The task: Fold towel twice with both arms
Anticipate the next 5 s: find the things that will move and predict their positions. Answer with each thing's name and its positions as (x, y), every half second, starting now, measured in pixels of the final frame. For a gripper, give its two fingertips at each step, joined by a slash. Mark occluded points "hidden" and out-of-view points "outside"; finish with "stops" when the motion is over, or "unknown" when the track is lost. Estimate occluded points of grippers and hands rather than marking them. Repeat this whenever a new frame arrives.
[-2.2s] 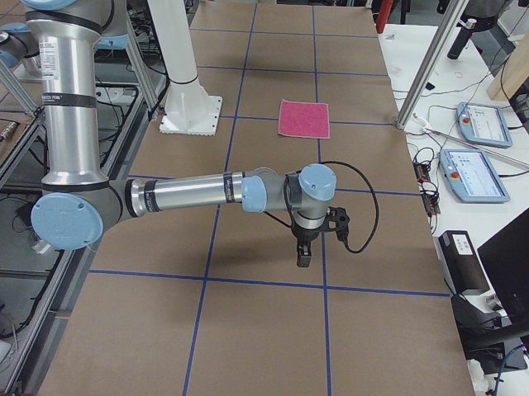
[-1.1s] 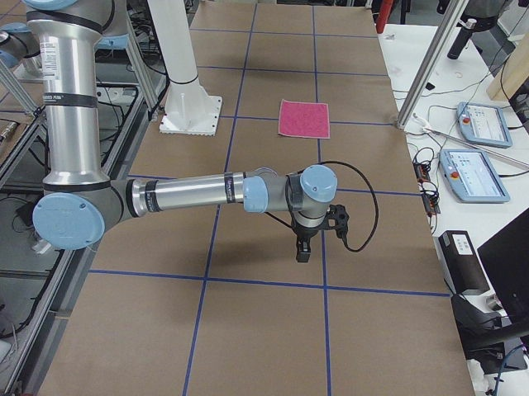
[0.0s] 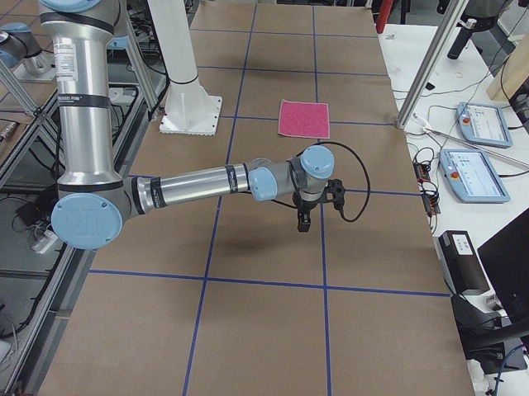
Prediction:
robot's left gripper: outside/(292, 2) outside/(291, 5) (292, 0)/(292, 6) (292, 1)/(292, 6) (292, 2)/(291, 8) (292, 2)/(291, 8) (292, 2)/(291, 8) (291, 3)/(291, 8) (291, 3)/(291, 8) (291, 3)/(291, 8) (295, 11)/(296, 15)
robot's right gripper: (299, 209)/(301, 234) (299, 166)/(296, 188) (290, 131)/(282, 148) (280, 117)/(269, 132) (279, 115)/(267, 128) (281, 123)/(270, 133) (283, 127)/(273, 135) (282, 129)/(276, 135) (282, 130)/(277, 134) (280, 131)/(280, 131) (280, 130)/(280, 130)

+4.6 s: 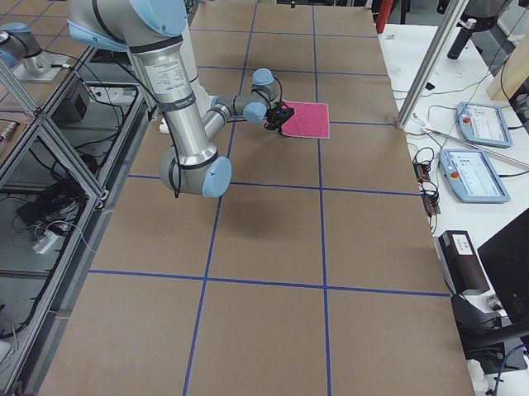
robot's left gripper: (291, 3)/(291, 8) (296, 13)/(297, 17) (299, 37)/(303, 42) (285, 67)/(292, 73) (280, 84)/(288, 90) (276, 93)/(283, 99) (276, 96)/(281, 101) (276, 98)/(281, 102) (276, 101)/(280, 106) stops

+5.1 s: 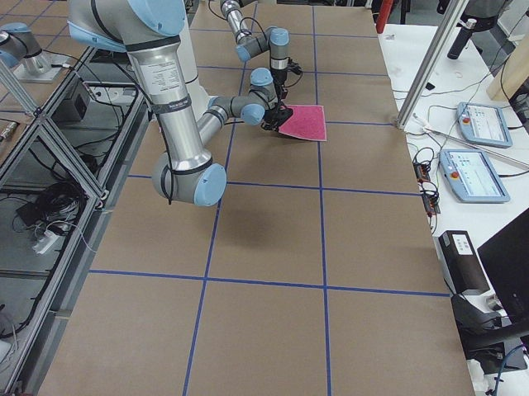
robot's left gripper: (276, 103)/(279, 106) (277, 103)/(279, 105) (277, 104)/(278, 105) (278, 103)/(278, 103) (277, 97)/(277, 97) (287, 91)/(287, 91) (299, 93)/(299, 93) (303, 95)/(303, 95) (305, 97)/(305, 97) (309, 98)/(309, 98) (310, 99)/(310, 99)
robot's right gripper: (277, 130)/(277, 130) (277, 130)/(277, 130) (277, 130)/(277, 130) (277, 131)/(277, 131) (276, 126)/(276, 126) (286, 122)/(286, 122) (299, 123)/(299, 123) (307, 124)/(307, 124) (310, 125)/(310, 125) stops

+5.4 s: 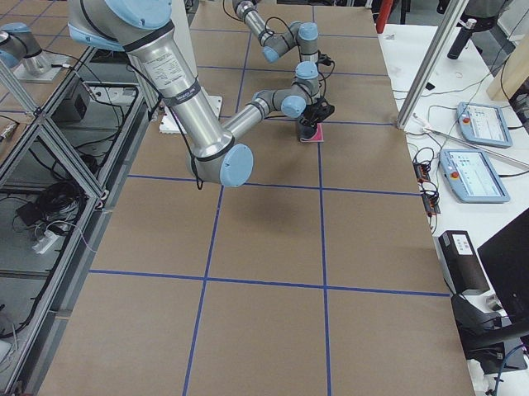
robot's left gripper: (310, 99)/(310, 99) (311, 99)/(311, 99) (312, 101)/(312, 101) (310, 98)/(316, 101) (310, 92)/(322, 96) stops
robot's right gripper: (314, 128)/(314, 128) (315, 128)/(315, 128) (317, 128)/(315, 129) (323, 123)/(312, 132) (323, 122)/(308, 134) (313, 129)/(299, 139) (307, 134)/(294, 142) (305, 136)/(293, 143) (301, 139)/(298, 141) (300, 136)/(300, 136) (293, 134)/(293, 134)

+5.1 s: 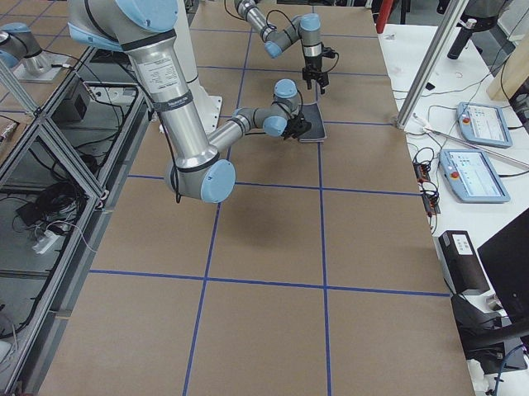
pink and grey towel: (312, 122) (312, 122) (312, 122) (312, 122) (312, 122) (312, 122) (309, 123) (303, 124) (292, 121) (287, 119) (282, 117)
robot's left gripper: (309, 90)/(321, 94) (309, 90)/(321, 94) (309, 90)/(321, 94) (309, 90)/(321, 94) (309, 90)/(321, 94) (309, 90)/(321, 94) (309, 89)/(321, 93) (304, 84)/(316, 88) (301, 81)/(312, 84) stops
robot's right gripper: (293, 136)/(293, 136) (302, 138)/(296, 142) (303, 139)/(296, 143) (302, 139)/(297, 142) (301, 136)/(299, 137) (300, 136)/(300, 137) (297, 134)/(296, 134) (284, 128)/(284, 128) (270, 120)/(270, 120) (261, 111)/(261, 111) (257, 107)/(256, 107)

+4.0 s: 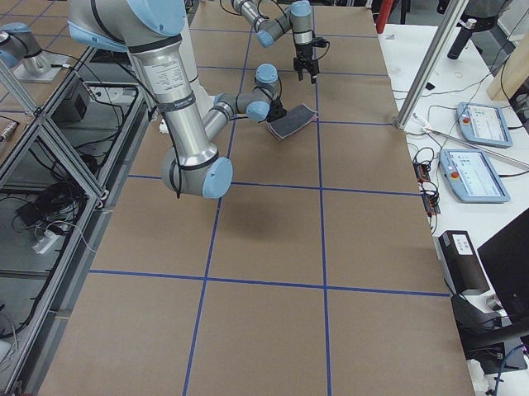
pink and grey towel: (292, 121) (287, 119) (282, 117) (279, 116) stops
robot's left gripper: (301, 81)/(312, 84) (301, 81)/(312, 84) (300, 79)/(311, 82) (300, 79)/(311, 82) (299, 79)/(311, 82) (299, 79)/(310, 82) (290, 80)/(302, 82) (269, 89)/(280, 92) (256, 96)/(266, 97) (250, 100)/(259, 100) (248, 104)/(256, 104)
robot's right gripper: (270, 120)/(270, 120) (261, 111)/(261, 111) (257, 107)/(256, 107) (255, 105)/(254, 105) (255, 104)/(255, 104) (258, 102)/(254, 104) (278, 101)/(262, 108) (294, 108)/(279, 119) (298, 112)/(282, 124) (298, 116)/(283, 127) (299, 119)/(284, 130)

